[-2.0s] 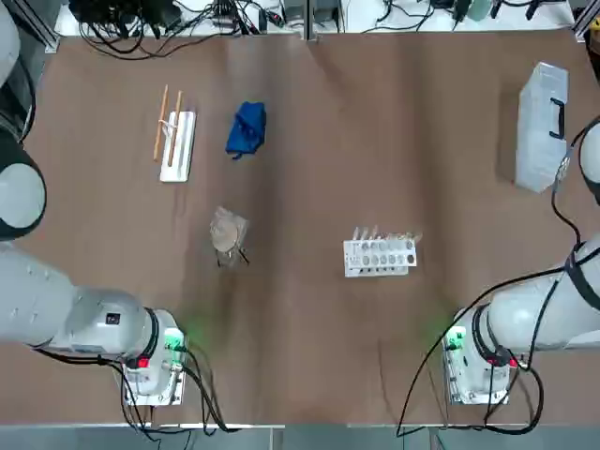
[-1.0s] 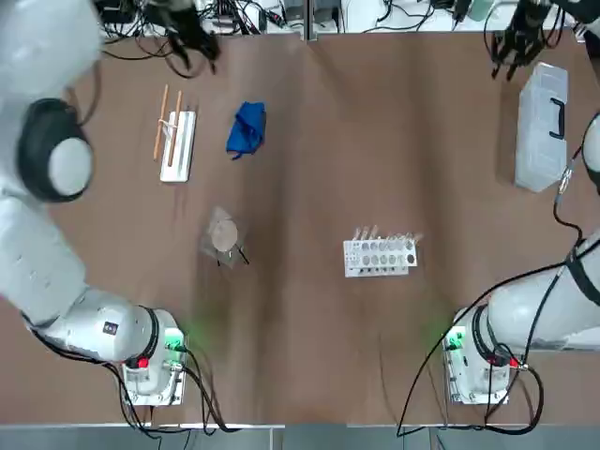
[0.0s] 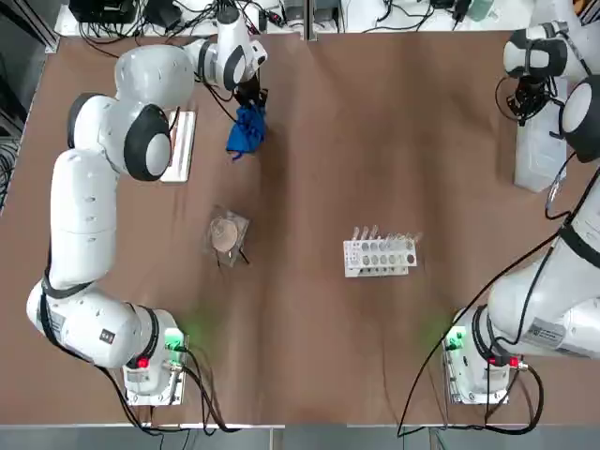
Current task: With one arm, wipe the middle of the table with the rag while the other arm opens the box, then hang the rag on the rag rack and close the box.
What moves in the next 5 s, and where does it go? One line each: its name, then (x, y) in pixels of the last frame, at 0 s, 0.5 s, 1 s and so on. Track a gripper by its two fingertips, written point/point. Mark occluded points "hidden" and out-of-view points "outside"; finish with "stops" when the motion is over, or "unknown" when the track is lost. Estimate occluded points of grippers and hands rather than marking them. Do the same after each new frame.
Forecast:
blue rag: (247, 130) (262, 130) (285, 131) (309, 131) (323, 131) (335, 131) (343, 126) (341, 109) (336, 100) (325, 105) (314, 110)
clear plastic box with black handle: (542, 127) (542, 127) (551, 128) (561, 129) stops
left gripper: (250, 111)/(257, 111) (266, 112)/(272, 112) (292, 113)/(298, 113) (318, 114)/(324, 114) (330, 112)/(335, 112) (338, 110)/(343, 110) (342, 101)/(348, 101) (339, 90)/(345, 90) (331, 84)/(337, 84) (316, 89)/(322, 88) (301, 93)/(306, 92)
right gripper: (519, 125)/(523, 126) (521, 127)/(525, 127) (555, 124)/(559, 125) (589, 121)/(592, 122) (584, 101)/(595, 104) (570, 78)/(589, 82) (561, 61)/(589, 67) (542, 39)/(574, 43) (528, 27)/(563, 31) (522, 30)/(557, 34) (515, 34)/(551, 38)

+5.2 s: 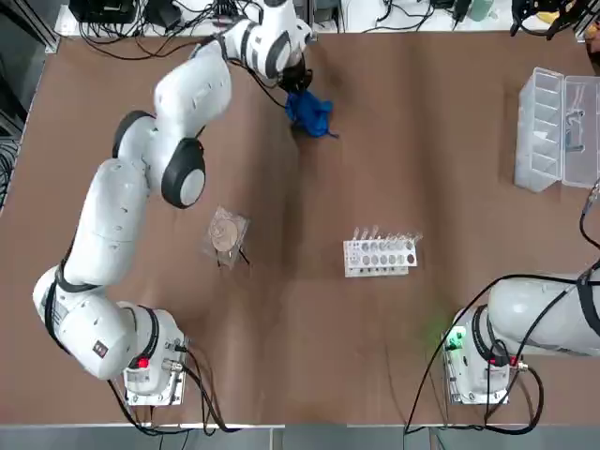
blue rag: (309, 112) (268, 99) (214, 84) (172, 82) (156, 90) (156, 96) (163, 101) (168, 104) stops
clear plastic box with black handle: (562, 129) (562, 129) (562, 129) (562, 129) (562, 129) (562, 129) (562, 129) (562, 129) (550, 124) (539, 122) (537, 124)
left gripper: (294, 95)/(300, 94) (255, 76)/(260, 75) (204, 56)/(209, 55) (159, 55)/(165, 54) (140, 62)/(145, 61) (139, 67)/(144, 66) (152, 74)/(157, 73) (160, 82)/(166, 81) (162, 89)/(168, 88) (158, 91)/(170, 89) (152, 90)/(174, 86)
right gripper: (513, 36)/(548, 39) (516, 36)/(553, 40) (541, 46)/(573, 53) (573, 60)/(598, 71) outside outside outside outside (564, 123)/(565, 127) (559, 118)/(560, 122) (555, 111)/(556, 115)

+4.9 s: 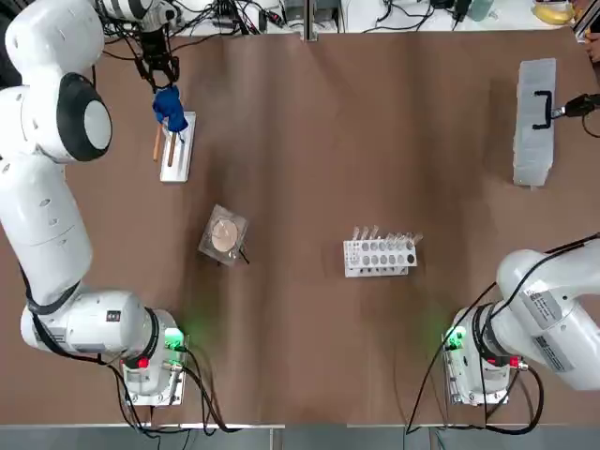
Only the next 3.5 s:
right gripper: (552, 112)/(553, 116) (568, 107)/(569, 112) (586, 65)/(597, 77) (555, 31)/(580, 39) (534, 12)/(569, 13) (518, 13)/(554, 13) (499, 13)/(535, 18) (500, 13)/(536, 18)

